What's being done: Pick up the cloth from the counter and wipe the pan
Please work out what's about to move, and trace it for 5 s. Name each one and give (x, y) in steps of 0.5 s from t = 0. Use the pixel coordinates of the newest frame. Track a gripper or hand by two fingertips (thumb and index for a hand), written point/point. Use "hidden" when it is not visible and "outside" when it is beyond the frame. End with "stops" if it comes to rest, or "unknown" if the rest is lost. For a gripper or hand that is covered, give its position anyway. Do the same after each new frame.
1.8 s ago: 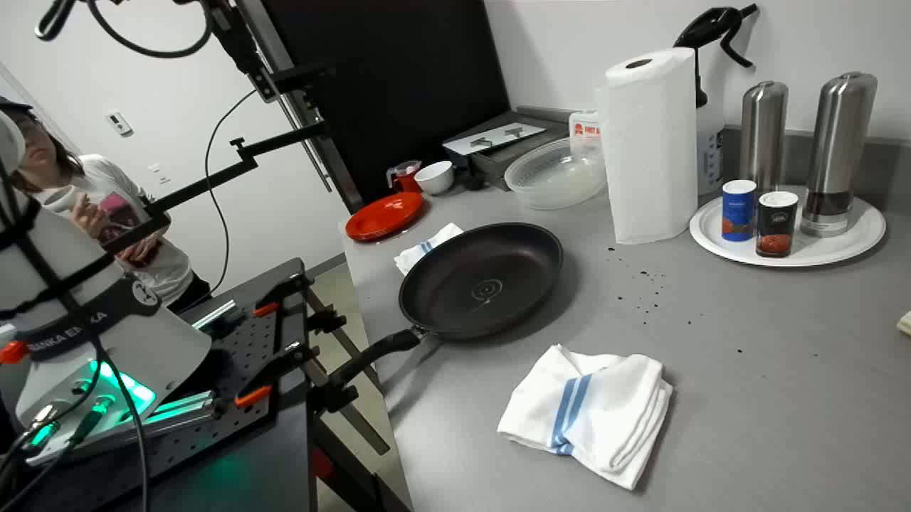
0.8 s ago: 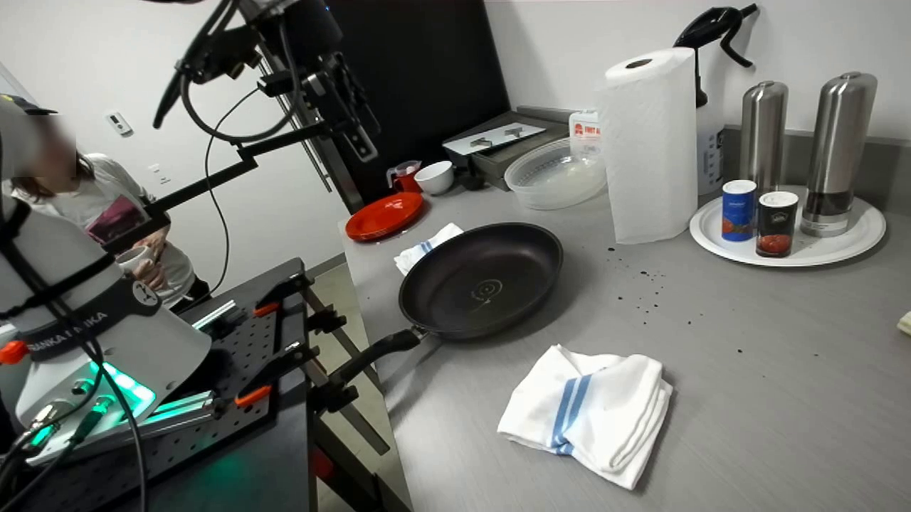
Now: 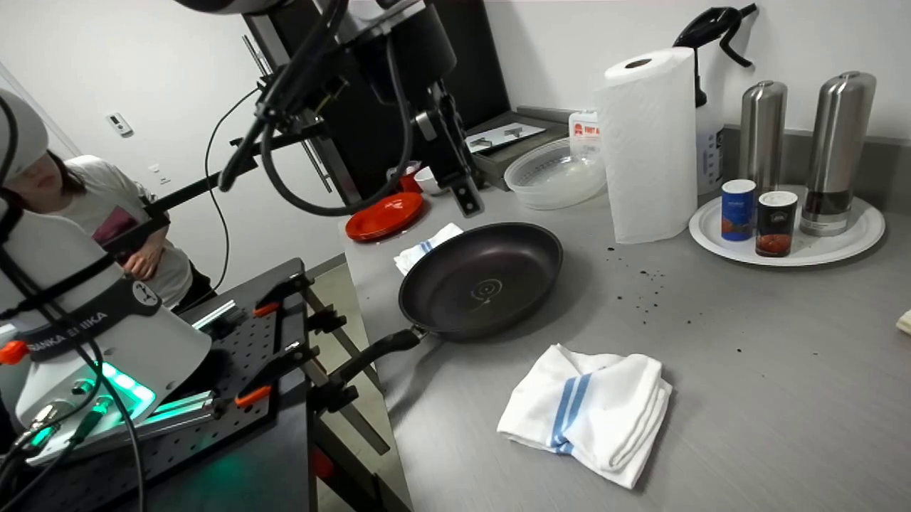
white cloth with blue stripes: (589, 414) (589, 414) (589, 414) (589, 414) (589, 414) (589, 414) (589, 414) (589, 413) (587, 412) (599, 414) (591, 392)
gripper: (479, 213)/(474, 178) (512, 284)/(500, 236) (548, 337)/(529, 286) (567, 399)/(547, 347) (571, 403)/(558, 354) (580, 403)/(569, 353) (580, 410)/(573, 362) (576, 401)/(574, 384) (572, 395)/(572, 393) (572, 400)/(572, 398) (605, 360)/(605, 358)

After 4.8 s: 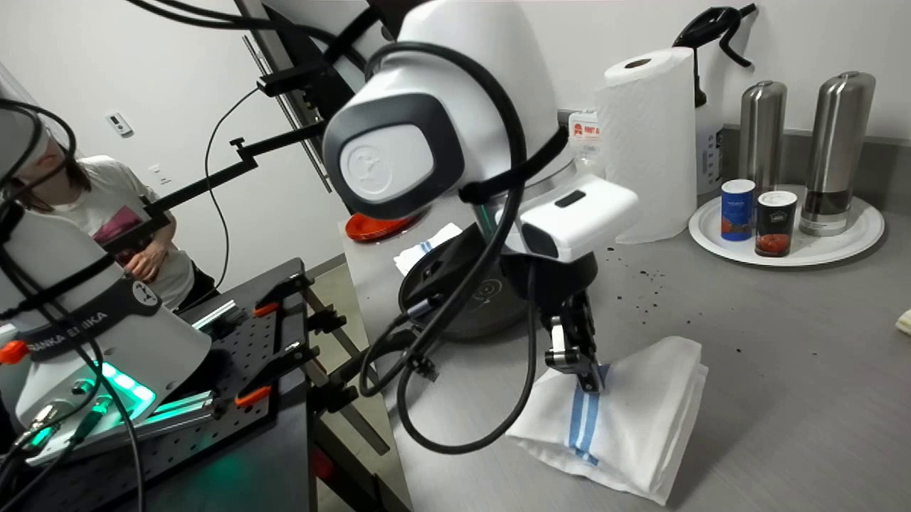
white cloth with blue stripes: (615, 418) (554, 353) (494, 288) (436, 229) (418, 251) (411, 265) (417, 269) (423, 272) (430, 276) (438, 280) (446, 284)
white handheld controller: hidden hidden hidden (165, 240) (190, 252) (211, 260) (228, 262) (244, 264) (245, 270) (242, 276) (239, 282)
hand on the left: outside outside outside (179, 240)/(193, 247) (203, 251)/(214, 258) (221, 260)/(232, 266) (235, 265)/(247, 268) (249, 271)/(262, 270) outside outside outside
hand on the right: (134, 259)/(125, 272) (138, 255)/(131, 266) (142, 250)/(137, 261) (146, 246)/(143, 256) (151, 250)/(147, 262) (155, 253)/(152, 267) (158, 256)/(159, 271) (162, 260)/(165, 275) (163, 262)/(165, 278) stops
gripper: (594, 390)/(594, 388) (577, 285)/(577, 283) (503, 196)/(503, 195) (428, 191)/(428, 190) (404, 224)/(404, 223) (398, 248)/(398, 247) (403, 251)/(403, 250) (418, 259)/(417, 258) (440, 266)/(440, 265) (445, 275)/(445, 274) (448, 278)/(448, 277)

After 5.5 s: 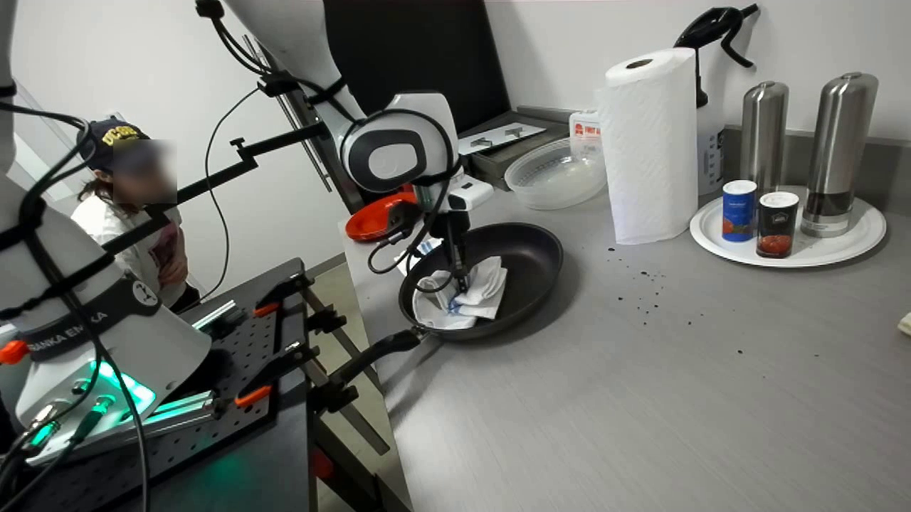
white cloth with blue stripes: (461, 294) (479, 308) (494, 311) (525, 298) (602, 277) (682, 292) (686, 292) (662, 309) (675, 322) (691, 334) (693, 351)
white handheld controller: hidden hidden (221, 284) (196, 274) hidden hidden hidden hidden hidden hidden hidden
hand on the right: (164, 266)/(159, 282) (165, 265)/(159, 280) (162, 261)/(157, 275) (157, 257)/(151, 271) (144, 256)/(135, 269) (137, 260)/(129, 272) (142, 264)/(135, 276) (149, 267)/(142, 280) stops
gripper: (465, 290)/(464, 290) (496, 323)/(496, 322) (512, 325)/(512, 324) (530, 289)/(530, 289) (603, 236)/(602, 236) (664, 218)/(663, 218) (652, 238)/(652, 238) (639, 266)/(639, 265) (701, 247)/(700, 246) (747, 237)/(746, 236) (653, 322)/(653, 321)

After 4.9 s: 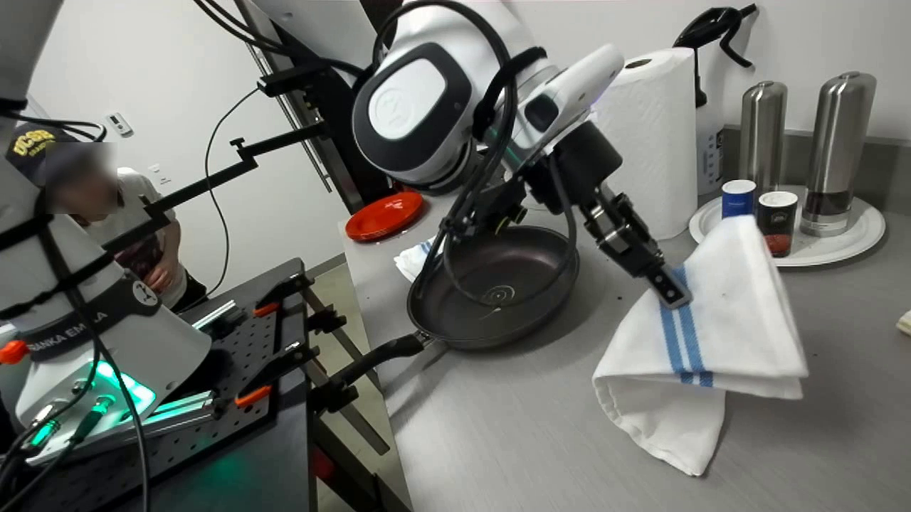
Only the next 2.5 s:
white cloth with blue stripes: (703, 343) (664, 372) (631, 398) stops
hand on the right: (152, 270)/(145, 283) (153, 271)/(147, 285) (152, 271)/(147, 285) (143, 263)/(137, 277) (133, 256)/(126, 269) (125, 250)/(118, 263)
gripper: (682, 299)/(681, 298) (605, 363)/(605, 362) (584, 386)/(586, 370) (525, 333)/(532, 296) (437, 235)/(447, 194) (334, 204)/(336, 174)

